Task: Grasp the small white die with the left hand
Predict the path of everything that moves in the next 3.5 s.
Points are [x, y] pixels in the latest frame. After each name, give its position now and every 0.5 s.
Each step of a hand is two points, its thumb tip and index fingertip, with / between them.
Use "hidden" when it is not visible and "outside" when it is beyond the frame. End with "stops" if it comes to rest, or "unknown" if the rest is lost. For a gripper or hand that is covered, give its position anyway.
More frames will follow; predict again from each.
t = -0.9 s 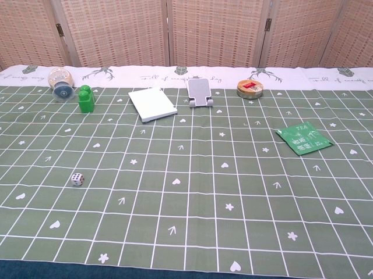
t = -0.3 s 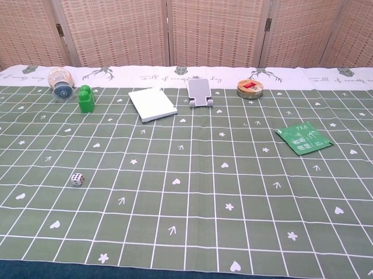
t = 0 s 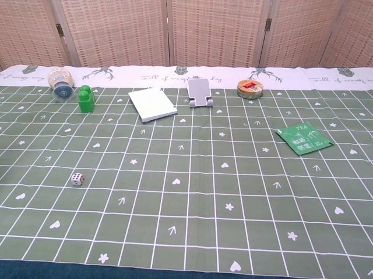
small white die: [78, 179] [78, 179] [78, 179] [78, 179] [78, 179] [78, 177] [87, 161] [99, 141]
left robot hand: outside [24, 149]/[42, 125] [48, 177]/[63, 156] [64, 180]/[72, 165] [73, 183]/[77, 171] [74, 182]/[77, 171] [72, 146]/[79, 128] [66, 98]/[80, 68]

